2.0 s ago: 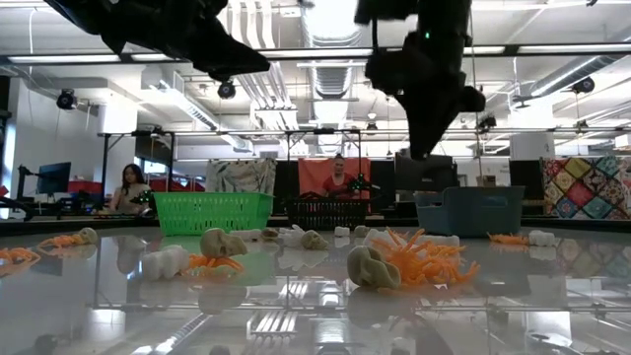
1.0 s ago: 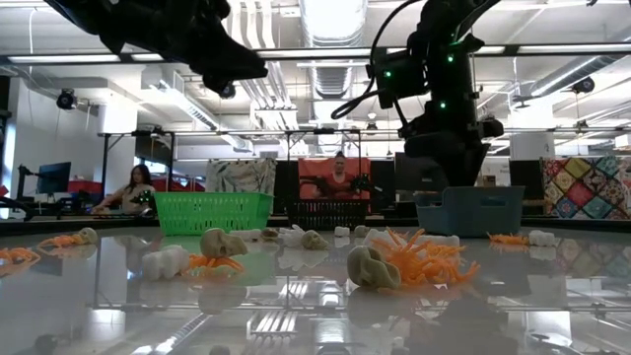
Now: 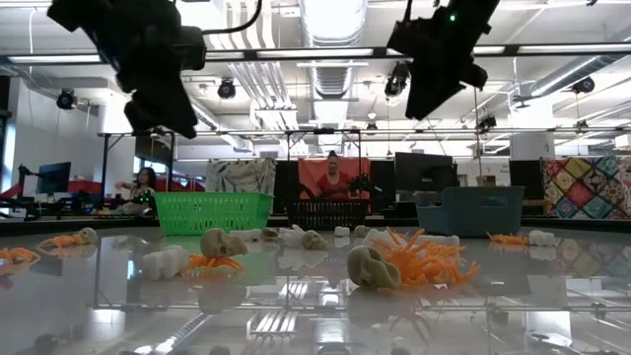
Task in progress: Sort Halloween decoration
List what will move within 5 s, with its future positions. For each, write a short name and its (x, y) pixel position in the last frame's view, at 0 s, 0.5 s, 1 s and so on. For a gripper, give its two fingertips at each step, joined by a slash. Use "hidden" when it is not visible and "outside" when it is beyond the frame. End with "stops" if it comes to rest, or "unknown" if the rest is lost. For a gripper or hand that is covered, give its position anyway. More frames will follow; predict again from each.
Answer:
orange toy spider: (16, 255) (16, 255) (16, 255) (16, 255) (16, 255) (16, 255) (16, 255) (16, 255) (17, 255) (24, 255) (40, 236)
robot's left gripper: (189, 136)/(190, 126) (122, 152)/(124, 142) (72, 180)/(80, 174) (61, 206)/(69, 206) (54, 182)/(29, 179) (62, 183)/(28, 183) (41, 206)/(4, 209) (33, 239)/outside (29, 248)/outside (26, 253)/(1, 262) (28, 251)/(10, 258)
robot's right gripper: (410, 115)/(417, 116) (376, 110)/(381, 113) (375, 116)/(380, 119) (374, 115)/(378, 118) (374, 114)/(377, 117) (373, 112)/(377, 116) (369, 113)/(372, 117) stops

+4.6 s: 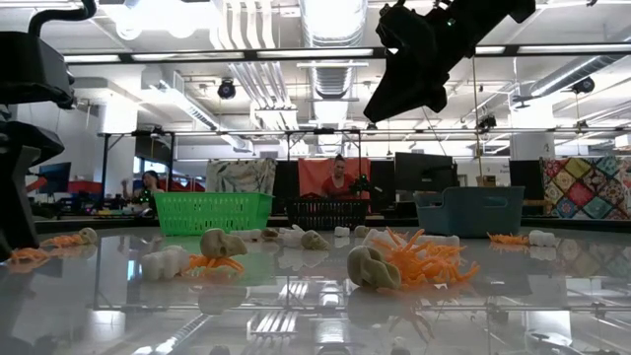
orange toy spider: (26, 255) (44, 231) (62, 206) (79, 181) hidden hidden hidden hidden hidden hidden hidden
robot's left gripper: (27, 252)/(4, 261) (29, 251)/(11, 257) (47, 230)/(32, 234) (106, 164)/(98, 163) (222, 102)/(222, 101) (278, 126)/(279, 126) (301, 148)/(302, 148) (309, 178)/(311, 179) (308, 178)/(311, 179) (308, 136)/(310, 133) (283, 84)/(285, 77)
robot's right gripper: (368, 114)/(371, 118) (368, 114)/(371, 118) (368, 114)/(371, 118) (366, 113)/(369, 116) (369, 112)/(370, 115) (387, 115)/(388, 118) (392, 125)/(393, 129) (392, 126)/(394, 130) (392, 126)/(394, 130) (387, 118)/(390, 124) (377, 99)/(380, 106)

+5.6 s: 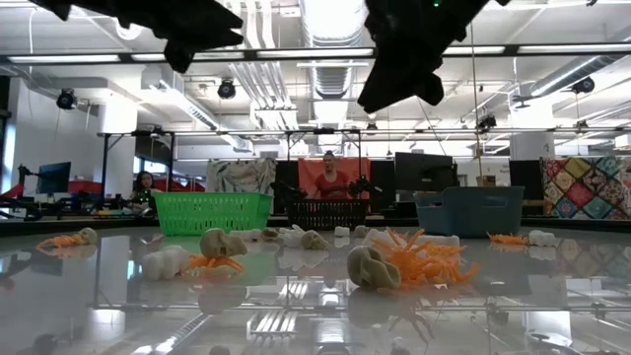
robot's left gripper: (239, 37)/(239, 25) (221, 23)/(219, 8) (211, 29)/(209, 14) (211, 32)/(208, 17) (212, 37)/(210, 24) (213, 41)/(211, 28) (213, 43)/(211, 30) (213, 51)/(211, 40) (224, 78)/(223, 69) (225, 78)/(224, 69) (237, 90)/(237, 84)
robot's right gripper: (362, 106)/(367, 111) (346, 131)/(350, 133) (343, 140)/(345, 141) (335, 160)/(337, 160) (333, 191)/(335, 188) (334, 200)/(336, 195) (338, 213)/(342, 208) (338, 220)/(344, 215) (339, 228)/(344, 223) (332, 212)/(336, 208) (339, 190)/(357, 197)

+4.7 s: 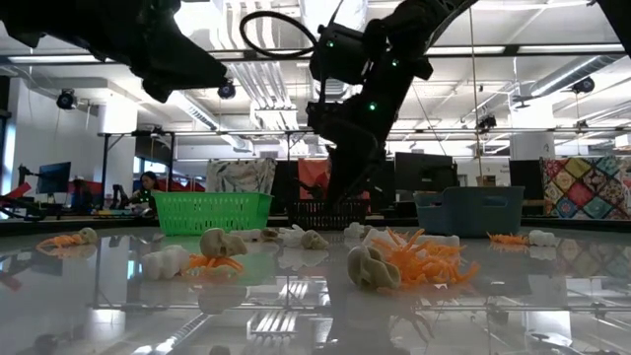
white toy ghost: (354, 231) (354, 231) (354, 231) (354, 231) (354, 231) (350, 232) (337, 205) (384, 182) (449, 175) hidden hidden
robot's left gripper: (226, 83)/(226, 75) (238, 87)/(238, 81) (235, 78)/(234, 72) (235, 79)/(234, 73) (234, 81)/(234, 76) (234, 82)/(234, 77) (234, 82)/(234, 76) (237, 73)/(237, 66) (239, 66)/(239, 58) stops
robot's right gripper: (333, 201)/(340, 199) (343, 191)/(363, 198) (344, 201)/(365, 208) (344, 224)/(366, 228) (342, 226)/(363, 230) (349, 227)/(353, 228) (333, 206)/(334, 206) (402, 160)/(403, 160) (467, 180)/(468, 180) (463, 195)/(464, 195) (449, 191)/(455, 190)

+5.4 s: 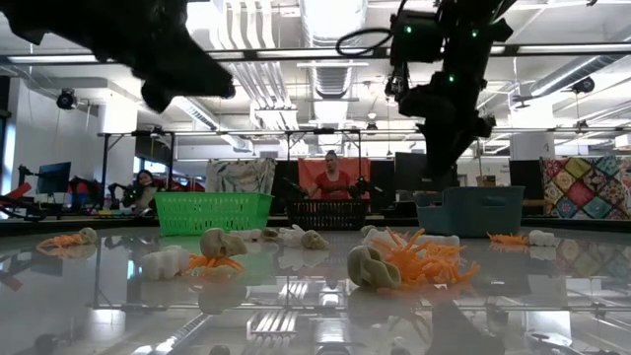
robot's left gripper: (226, 95)/(228, 84) (200, 113)/(203, 97) (148, 158)/(156, 140) (100, 206)/(113, 196) (76, 216)/(89, 213) (77, 235)/(90, 235) (88, 240)/(92, 241) (105, 210)/(109, 210) (203, 129)/(204, 129) (222, 161)/(220, 162) (229, 196)/(227, 197)
robot's right gripper: (432, 173)/(437, 173) (412, 137)/(417, 139) (381, 99)/(384, 103) (381, 104)/(384, 108) (380, 103)/(383, 107) (380, 104)/(383, 108) (380, 104)/(383, 108) (380, 104)/(383, 108) (382, 105)/(385, 108) (391, 104)/(393, 109) (392, 102)/(395, 107)

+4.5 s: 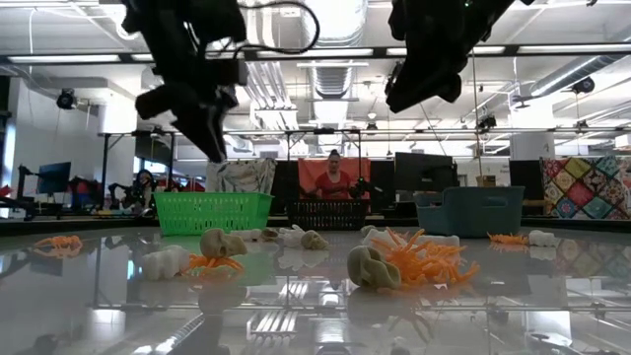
robot's left gripper: (222, 161)/(220, 162) (229, 196)/(227, 197) (227, 215)/(223, 217) (237, 186)/(233, 188) (264, 108)/(264, 107) (278, 63)/(277, 60) (280, 62)/(279, 58) (295, 31)/(295, 22) outside outside outside
robot's right gripper: (391, 104)/(393, 109) (392, 102)/(395, 107) (398, 93)/(400, 100) (404, 85)/(408, 94) (425, 72)/(429, 83) (511, 109)/(516, 119) outside outside outside outside outside

